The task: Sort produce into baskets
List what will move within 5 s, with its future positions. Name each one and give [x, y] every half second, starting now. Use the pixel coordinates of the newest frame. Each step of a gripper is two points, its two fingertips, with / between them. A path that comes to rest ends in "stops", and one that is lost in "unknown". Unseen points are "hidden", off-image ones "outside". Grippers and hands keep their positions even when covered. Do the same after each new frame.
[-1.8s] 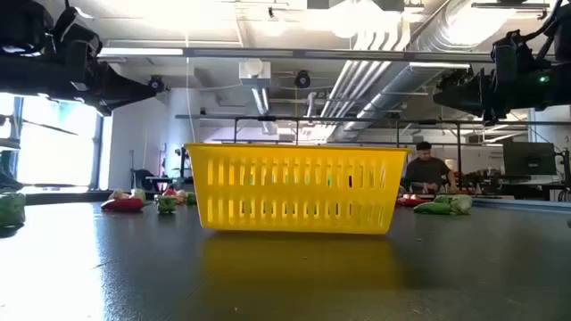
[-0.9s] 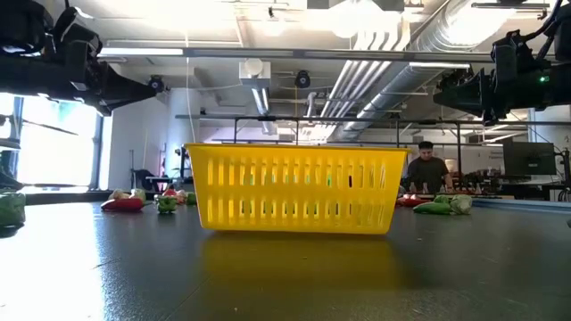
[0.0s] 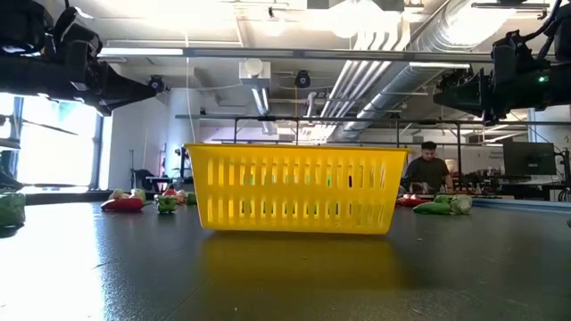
right gripper: [434, 99]/[435, 96] [446, 107]/[447, 104] [446, 107]/[448, 104] [441, 101]/[443, 98] [433, 106]/[435, 102] [428, 126]/[428, 119] [434, 162]/[431, 155] [441, 195]/[436, 190] [442, 214]/[436, 209] stops

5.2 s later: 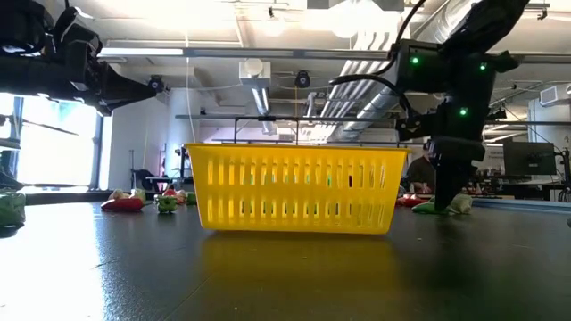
yellow plastic basket: [296, 188] [296, 188] [296, 188] [301, 188] [306, 189] [313, 189] stops
green cucumber: [433, 209] [427, 210] hidden hidden hidden [300, 209] [296, 212] stops
right gripper: [440, 211]/[436, 208] [430, 215]/[426, 210] [401, 182]/[398, 178] [375, 190]/[370, 186] [350, 198]/[341, 194] [327, 205]/[311, 197] [295, 174]/[282, 164] [282, 129]/[277, 123] [246, 123]/[248, 119] [321, 133]/[326, 131] [360, 157]/[363, 154]

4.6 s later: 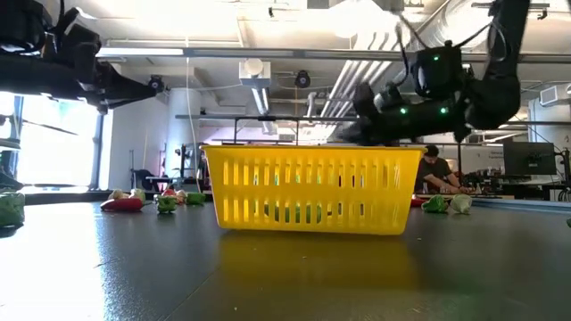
left gripper: [156, 94]/[154, 91] [157, 97]/[155, 94] [157, 100]/[155, 97] [158, 106]/[157, 103] [159, 107]/[157, 104] [159, 107]/[157, 104] [159, 108]/[157, 106] [160, 110]/[158, 107] [160, 111]/[159, 108] [162, 117]/[161, 114] [162, 122]/[161, 119]
right gripper: [335, 136]/[342, 133] [367, 162]/[369, 159] [398, 188]/[396, 185] [408, 201]/[404, 197] [412, 205]/[407, 202] [411, 206]/[408, 202] [387, 196]/[384, 192] [357, 182]/[355, 179] [327, 169]/[325, 166] [301, 176]/[299, 172] [292, 194]/[291, 191]

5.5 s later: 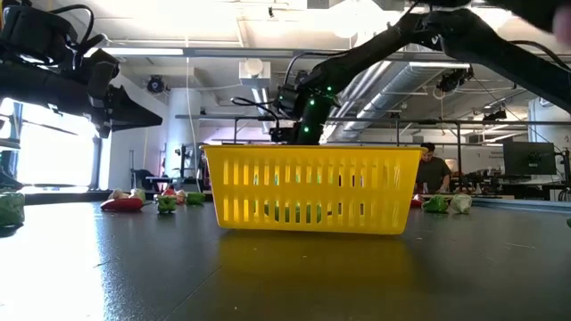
left gripper: [162, 122]/[161, 119] [162, 122]/[161, 119] [162, 122]/[161, 119] [162, 122]/[161, 119] [162, 123]/[161, 121] [162, 129]/[161, 126] [162, 134]/[161, 131] [167, 145]/[167, 142] [180, 164]/[182, 161] [193, 182]/[197, 180] [195, 196]/[202, 194]
right gripper: [295, 202]/[294, 198] [258, 165]/[256, 161] [228, 137]/[225, 133] [237, 146]/[233, 141] [277, 162]/[272, 156] [274, 153]/[269, 148] [270, 145]/[266, 139] [278, 139]/[274, 133] [301, 135]/[297, 130] [324, 132]/[321, 127] [329, 128]/[326, 124]

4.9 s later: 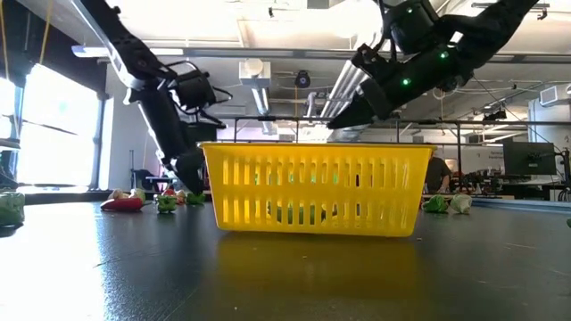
left gripper: [195, 195]/[203, 193] [193, 201]/[200, 199] [217, 150]/[222, 147] [231, 165]/[238, 162] [246, 180]/[254, 177] [260, 194]/[270, 192] [250, 159]/[254, 156] [240, 124]/[238, 120] [233, 130]/[230, 127] [230, 135]/[228, 132] [229, 137]/[227, 134]
right gripper: [329, 128]/[327, 125] [327, 127]/[326, 123] [324, 121]/[322, 118] [326, 124]/[324, 120] [328, 127]/[326, 123] [330, 130]/[327, 126] [349, 148]/[346, 143] [368, 165]/[365, 160] [394, 187]/[389, 183] [400, 200]/[395, 197] [379, 194]/[375, 190]

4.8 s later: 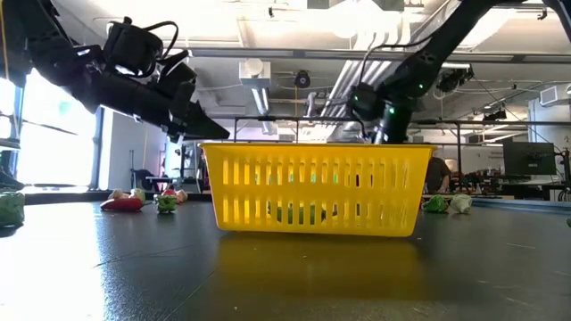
red chili pepper: hidden hidden hidden hidden hidden [346, 124] [342, 82] [337, 129] [332, 176] [328, 213] [328, 213]
left gripper: [229, 136]/[227, 134] [228, 138]/[227, 136] [228, 139]/[227, 136] [228, 140]/[226, 137] [227, 141]/[226, 138] [228, 140]/[226, 137] [228, 140]/[226, 137] [225, 144]/[224, 141] [222, 149]/[222, 144] [211, 155]/[213, 150] [171, 168]/[176, 165]
right gripper: [382, 191]/[377, 187] [376, 198]/[371, 194] [380, 206]/[376, 202] [375, 206]/[372, 202] [369, 193]/[366, 189] [362, 129]/[358, 124] [369, 85]/[364, 77] [366, 96]/[362, 88] [363, 106]/[359, 100] [361, 117]/[358, 111] [361, 125]/[357, 119]

